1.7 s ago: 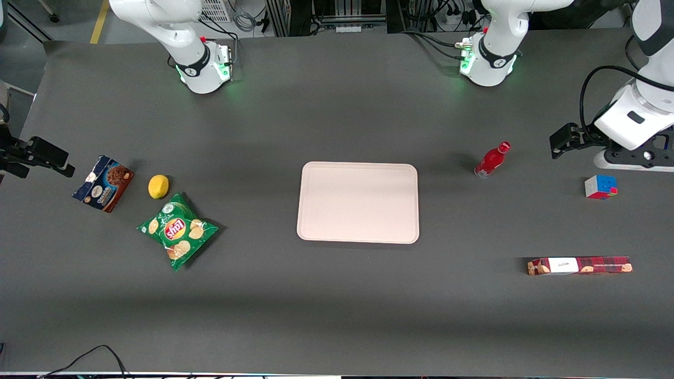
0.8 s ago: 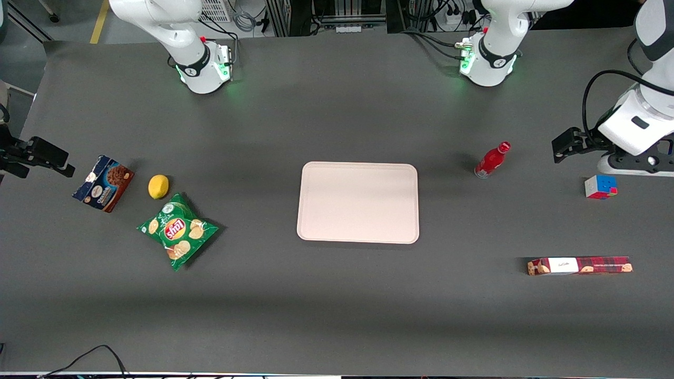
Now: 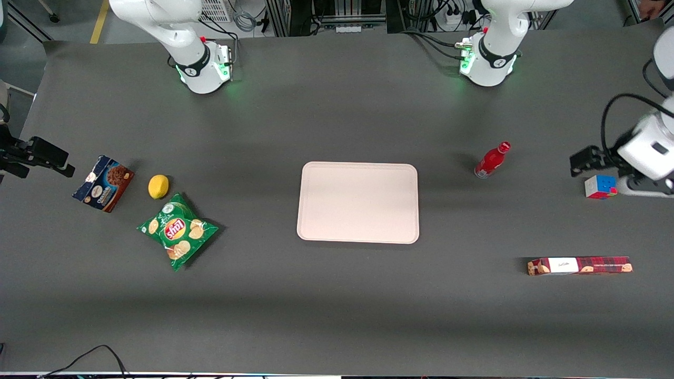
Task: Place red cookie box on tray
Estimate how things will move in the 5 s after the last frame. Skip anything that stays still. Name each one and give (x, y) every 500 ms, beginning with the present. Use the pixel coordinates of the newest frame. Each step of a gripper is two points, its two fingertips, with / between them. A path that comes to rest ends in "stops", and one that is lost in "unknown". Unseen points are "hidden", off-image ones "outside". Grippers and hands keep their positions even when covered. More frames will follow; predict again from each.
gripper: (572, 172)/(616, 174) (587, 221)/(630, 222) (599, 235)/(639, 260) (612, 242)/(630, 278) (610, 251)/(621, 287) (593, 256)/(601, 289) (589, 253)/(599, 285) (585, 250)/(595, 281) (579, 248)/(588, 277) (579, 258)/(583, 270) (593, 264)/(598, 276)

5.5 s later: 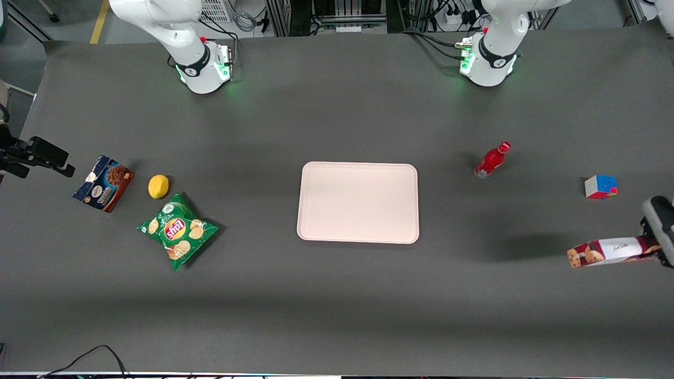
red cookie box: (623, 249) (597, 234) (521, 214) (456, 199) (417, 196) (412, 199) (408, 201) stops
gripper: (634, 243)/(641, 256) (608, 220)/(617, 232) (514, 205)/(526, 212) (450, 193)/(463, 195) (403, 193)/(414, 193) (396, 195)/(407, 195) (399, 195)/(409, 196) (401, 199)/(411, 199) (399, 200)/(409, 200) (390, 199)/(412, 199) (387, 199)/(415, 198)

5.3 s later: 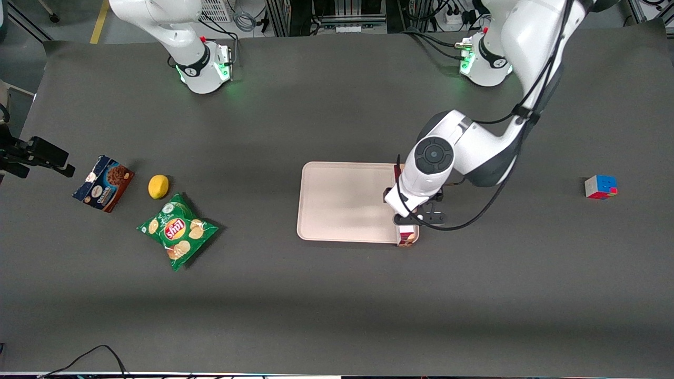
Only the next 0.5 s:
gripper: (391, 202)/(421, 201) (437, 185)/(476, 189)

